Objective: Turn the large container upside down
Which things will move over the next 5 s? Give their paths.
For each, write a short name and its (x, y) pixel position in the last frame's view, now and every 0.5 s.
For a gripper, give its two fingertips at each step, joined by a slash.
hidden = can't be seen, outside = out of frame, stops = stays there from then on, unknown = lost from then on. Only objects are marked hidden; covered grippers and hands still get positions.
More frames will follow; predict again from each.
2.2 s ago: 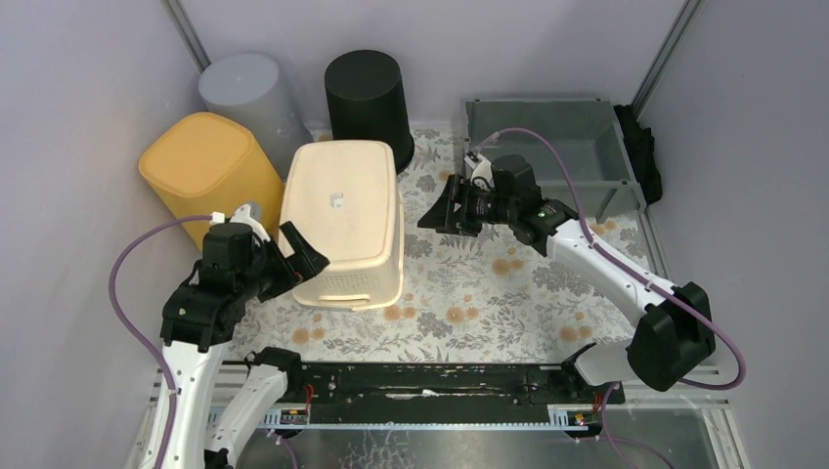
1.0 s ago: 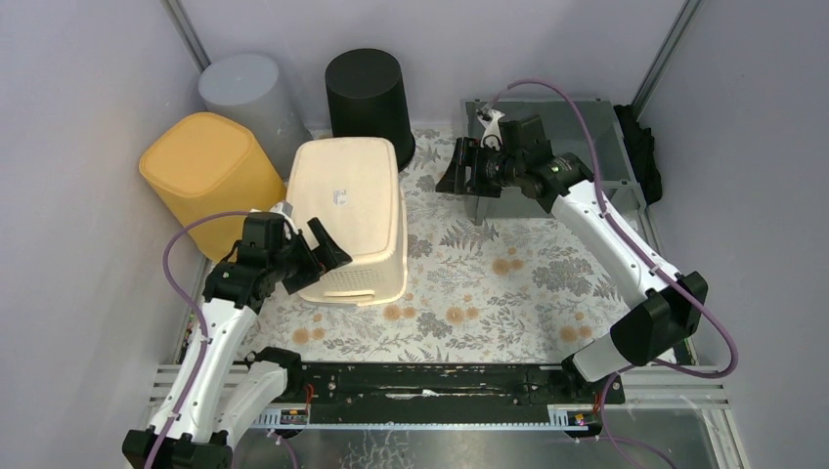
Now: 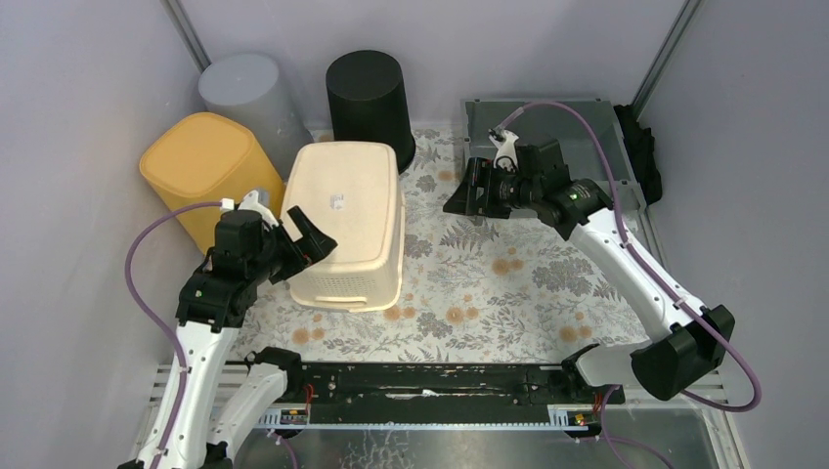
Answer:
large gray plastic crate: (549, 158) (549, 158) (549, 158) (549, 158) (549, 158) (549, 158) (549, 158) (549, 158) (549, 159) (544, 169) (538, 183)
robot's right gripper: (444, 208)/(467, 210) (443, 209)/(466, 212) (442, 210)/(464, 213) (442, 212)/(464, 215) (442, 212)/(463, 215) (439, 204)/(461, 208) (453, 159)/(481, 161) (461, 175)/(486, 173) (464, 183)/(473, 182) (472, 202)/(479, 201) (465, 227)/(473, 225)

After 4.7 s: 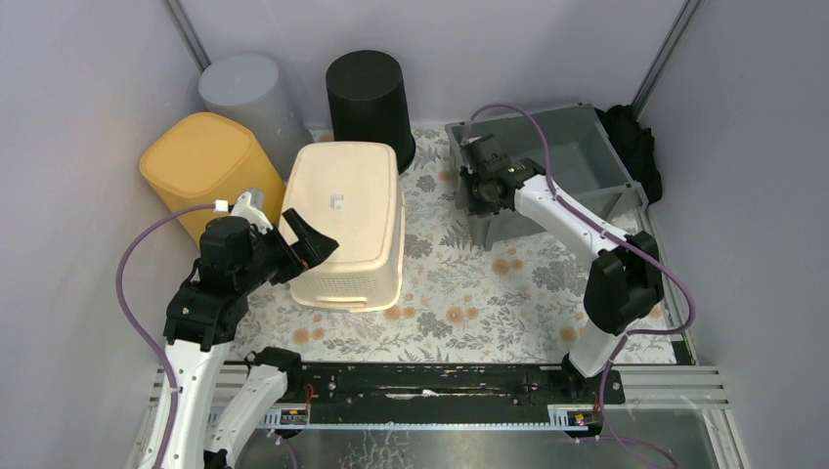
large gray plastic crate: (541, 172) (536, 191) (532, 209) (531, 211) (531, 211) (531, 211) (531, 213) (531, 220) (544, 233) stops
robot's right gripper: (470, 212)/(477, 210) (466, 243)/(477, 240) (485, 277)/(504, 273) (464, 247)/(495, 243) (433, 201)/(464, 194) (425, 208)/(449, 202) (433, 223)/(451, 219) (463, 249)/(472, 247) (487, 270)/(509, 266) (457, 218)/(496, 220) (458, 210)/(489, 219)

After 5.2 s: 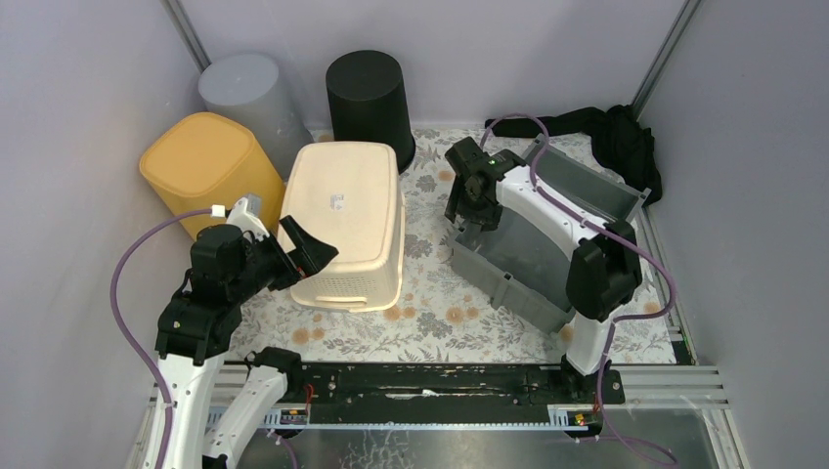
large gray plastic crate: (548, 236) (539, 210) (545, 216) (547, 220) (547, 220) (542, 213) (542, 184) (532, 178) (513, 184) (500, 153) (489, 149)
robot's right gripper: (455, 220)/(482, 229) (473, 234)/(478, 235) (479, 247)/(484, 247) (482, 255)/(494, 256) (485, 259)/(495, 259) (487, 254)/(492, 254) (487, 215)/(492, 215) (495, 199)/(499, 201) (508, 172)/(509, 176) (521, 136)/(518, 140) (517, 154)/(515, 157)

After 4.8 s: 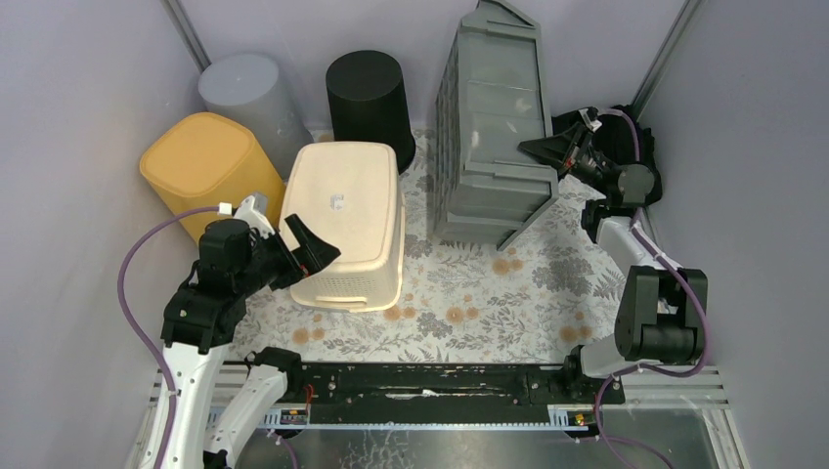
large gray plastic crate: (492, 136) (484, 163) (471, 170) (469, 172) (471, 174) (477, 175) (481, 176) (475, 176) (465, 180) (463, 190) (485, 193)
robot's right gripper: (521, 143)/(518, 146) (510, 162)/(508, 165) (498, 163)/(495, 166) (494, 176)/(492, 179) (500, 183)/(495, 188) (513, 186)/(506, 195) (526, 190)/(519, 200) (526, 194)/(524, 202) (526, 217)/(526, 223) (526, 233)/(528, 238) (540, 236)/(541, 242)

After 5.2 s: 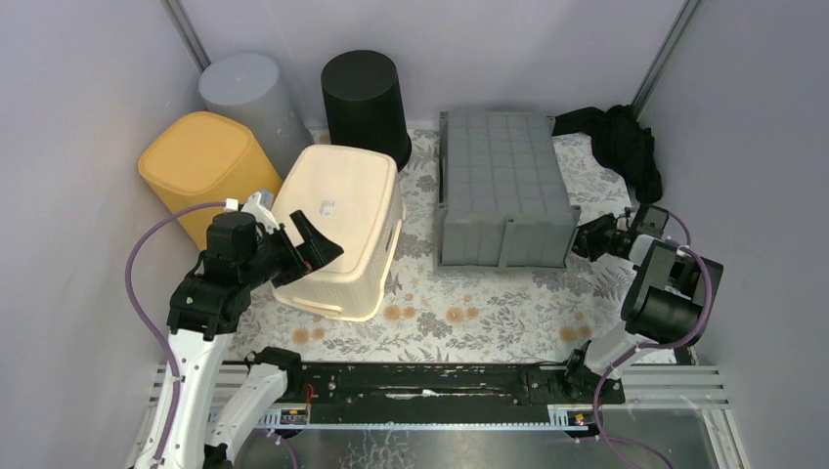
large gray plastic crate: (503, 193) (526, 201) (528, 203) (528, 203) (528, 203) (537, 203) (564, 198) (591, 192) (605, 190) stops
robot's left gripper: (310, 263)/(341, 247) (311, 261)/(342, 246) (312, 261)/(343, 246) (314, 261)/(345, 247) (311, 261)/(342, 246) (310, 261)/(341, 246) (310, 261)/(341, 246) (308, 258)/(340, 243) (307, 256)/(339, 240) (286, 243)/(322, 224) (245, 254)/(281, 229)
robot's right gripper: (558, 233)/(559, 239) (589, 234)/(589, 242) (603, 224)/(603, 244) (573, 116)/(586, 134) (391, 202)/(415, 201) (421, 230)/(446, 227) (473, 216)/(497, 218) (495, 188)/(518, 195) (516, 170)/(538, 179) (466, 173)/(490, 176) (442, 215)/(466, 216)

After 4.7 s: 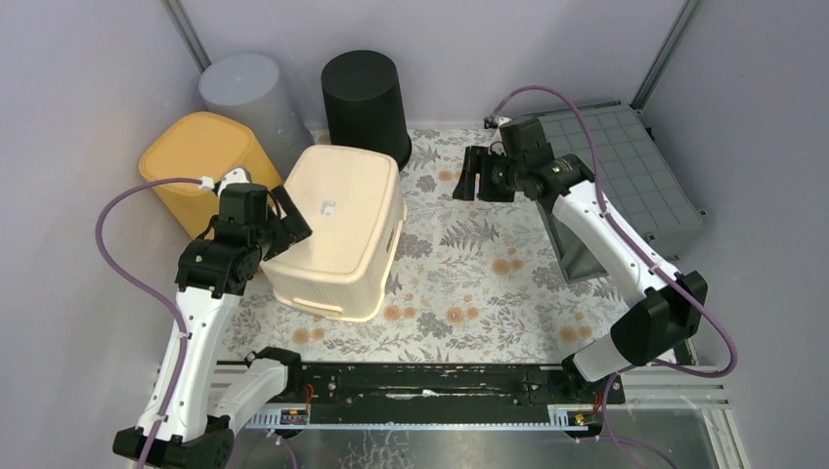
cream perforated basket: (335, 232) (336, 231) (355, 228) (412, 217) (456, 205) (461, 201) (464, 181) (468, 149) stops
robot's left gripper: (264, 244)/(302, 223) (240, 261)/(274, 235) (278, 236)/(308, 214) (362, 200)/(392, 186) (404, 165)/(434, 155) (394, 150)/(426, 143) (336, 184)/(372, 175) (322, 209)/(359, 200) (309, 218)/(347, 208) (304, 223)/(342, 213) (292, 221)/(329, 209)
robot's right gripper: (454, 195)/(478, 196) (439, 223)/(463, 222) (444, 226)/(468, 225) (455, 232)/(479, 231) (464, 258)/(486, 257) (452, 280)/(475, 276) (441, 250)/(466, 250) (449, 190)/(475, 193) (460, 198)/(494, 201) (493, 235)/(529, 235) (485, 243)/(520, 243)

